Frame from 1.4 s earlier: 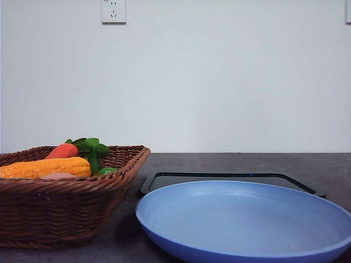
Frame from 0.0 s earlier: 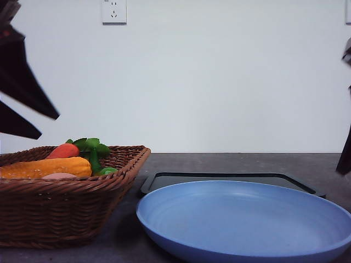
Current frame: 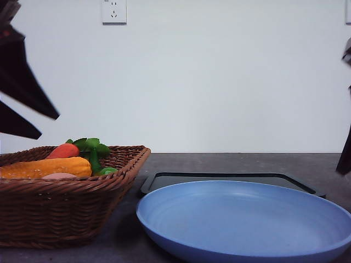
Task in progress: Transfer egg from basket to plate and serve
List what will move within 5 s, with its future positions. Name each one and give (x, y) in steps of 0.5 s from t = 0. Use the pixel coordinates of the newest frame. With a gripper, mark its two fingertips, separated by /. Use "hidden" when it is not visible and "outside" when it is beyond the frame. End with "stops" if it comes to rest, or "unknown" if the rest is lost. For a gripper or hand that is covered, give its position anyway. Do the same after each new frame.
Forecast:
brown egg: (59, 191) (59, 191) (59, 191) (59, 191) hidden hidden (105, 114) (135, 121) (199, 137) (232, 159) (231, 167)
blue plate: (246, 224) (257, 212) (267, 200) (281, 184) (287, 176) (287, 176) (283, 177) (280, 179) (277, 185) (277, 190) (277, 196)
robot's left gripper: (49, 133)/(63, 116) (59, 122)/(72, 105) (60, 126)/(78, 103) (63, 137)/(87, 119) (69, 185)/(93, 179) (68, 216)/(89, 215) (83, 194)/(92, 193) (185, 86)/(198, 75) (254, 129)/(278, 122) (258, 160)/(291, 154) (258, 167)/(293, 162)
robot's right gripper: (333, 161)/(345, 169) (305, 208)/(315, 215) (305, 206)/(305, 206) (345, 159)/(345, 159) outside outside outside (342, 161)/(342, 161) (344, 171)/(344, 171) (344, 171)/(344, 171) (350, 175)/(350, 175)

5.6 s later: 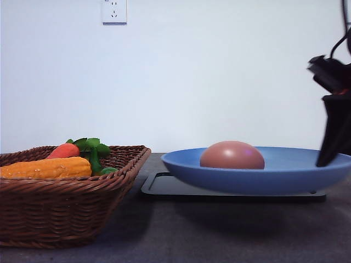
brown egg: (232, 163) (219, 171) (210, 173) stops
blue plate: (258, 171) (236, 173) (233, 175) stops
robot's left gripper: outside outside outside outside outside (39, 73)/(39, 73) outside outside outside outside outside
robot's right gripper: (314, 164)/(314, 164) (277, 169)/(277, 169) (273, 170)/(282, 175) (283, 149)/(295, 156) (287, 100)/(287, 100) (274, 90)/(274, 90) (296, 96)/(296, 96) (297, 91)/(297, 91) stops

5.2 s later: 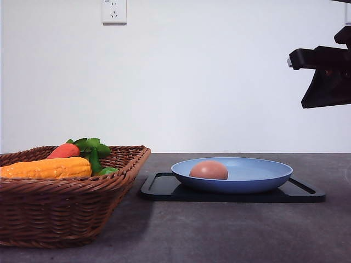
robot's right gripper: (297, 91)/(297, 91) (297, 91)/(297, 91) (325, 52)/(325, 52) outside outside stops

